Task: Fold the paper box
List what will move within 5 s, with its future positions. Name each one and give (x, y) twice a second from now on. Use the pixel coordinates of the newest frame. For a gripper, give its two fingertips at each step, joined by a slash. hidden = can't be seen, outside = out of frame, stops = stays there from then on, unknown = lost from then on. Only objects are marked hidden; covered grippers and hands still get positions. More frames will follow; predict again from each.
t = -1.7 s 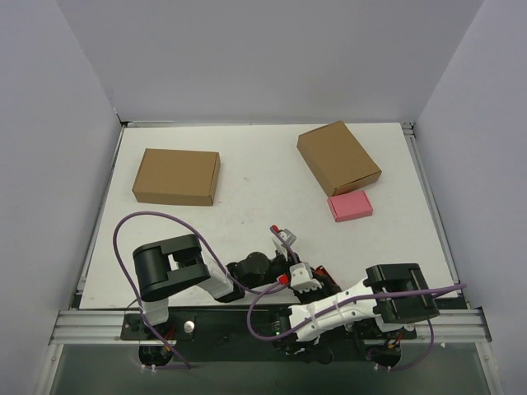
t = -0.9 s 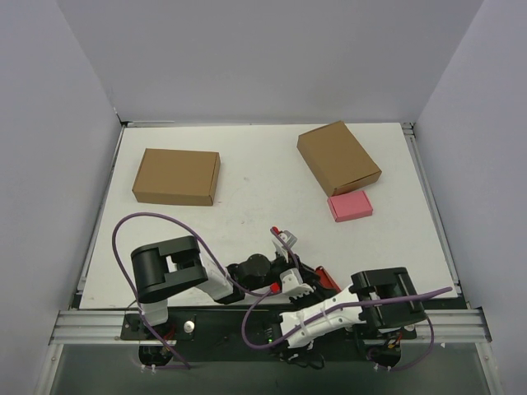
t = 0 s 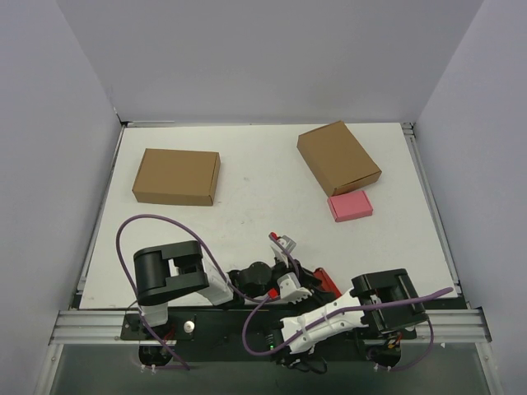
red paper box: (325, 284) (329, 283) (328, 281) (320, 279) (312, 276) (304, 274) (297, 271) (289, 269) (281, 266) stops
left gripper: (318, 286)/(321, 279) (317, 285)/(320, 277) (312, 284)/(316, 276) (302, 283)/(306, 275) (292, 281)/(296, 273) (282, 279)/(286, 272) (271, 278)/(277, 270) (261, 276)/(267, 269) (251, 275)/(257, 267) (246, 273)/(252, 266) (248, 272)/(253, 263)
right gripper: (326, 290)/(316, 282) (327, 294)/(318, 285) (326, 293)/(316, 285) (321, 288)/(310, 281) (317, 283)/(304, 278) (312, 277)/(298, 274) (308, 272)/(292, 270) (303, 267)/(286, 267) (299, 261)/(280, 263) stops

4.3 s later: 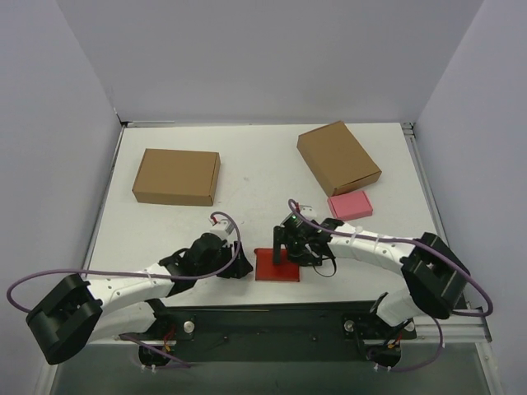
red paper box: (277, 265) (277, 266) (278, 268) (278, 269) (279, 270) (279, 272) (280, 273) (280, 275) (281, 276) stops
left gripper: (245, 274)/(252, 267) (247, 272)/(253, 264) (249, 271)/(253, 262) (251, 269)/(254, 260) (252, 268)/(254, 257) (254, 266)/(255, 255) (256, 265)/(256, 252) (258, 263)/(256, 250) (259, 262)/(257, 248) (261, 260)/(257, 245) (263, 259)/(258, 243)
right gripper: (296, 258)/(277, 261) (297, 261)/(278, 262) (297, 264)/(280, 263) (297, 267)/(281, 264) (298, 270)/(283, 265) (298, 273)/(285, 266) (298, 276)/(286, 267) (299, 279)/(288, 268) (299, 282)/(290, 269) (299, 285)/(291, 271) (299, 288)/(293, 272)

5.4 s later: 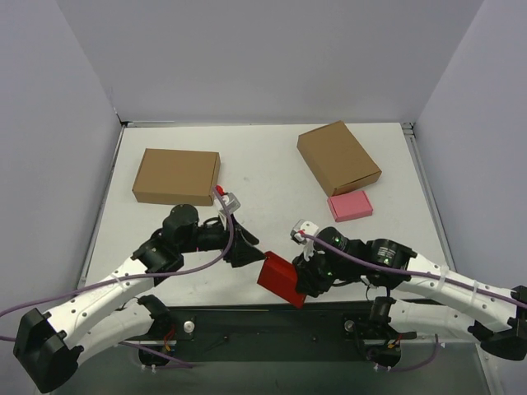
left gripper: (264, 258)/(259, 241) (266, 258)/(261, 241) (267, 258)/(263, 242) (269, 258)/(265, 242) (270, 258)/(267, 243) (271, 258)/(269, 243) (273, 258)/(271, 243) (274, 258)/(273, 244) (276, 258)/(275, 244) stops
right gripper: (300, 290)/(294, 272) (300, 289)/(294, 271) (300, 287)/(294, 270) (300, 285)/(293, 269) (300, 283)/(293, 268) (300, 281)/(293, 266) (300, 280)/(293, 265) (300, 278)/(293, 264) (301, 276)/(292, 263) stops

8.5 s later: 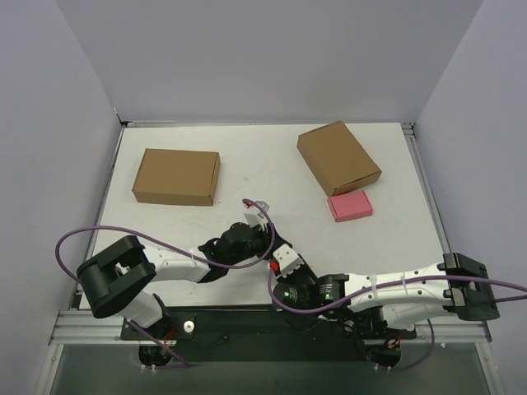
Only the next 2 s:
left gripper: (288, 258)/(292, 248) (287, 259)/(291, 250) (286, 260)/(288, 253) (290, 264)/(294, 256) (294, 268)/(299, 260)
right gripper: (301, 260)/(291, 252) (301, 260)/(290, 253) (301, 261)/(290, 254) (312, 260)/(298, 261) (312, 271)/(299, 271)

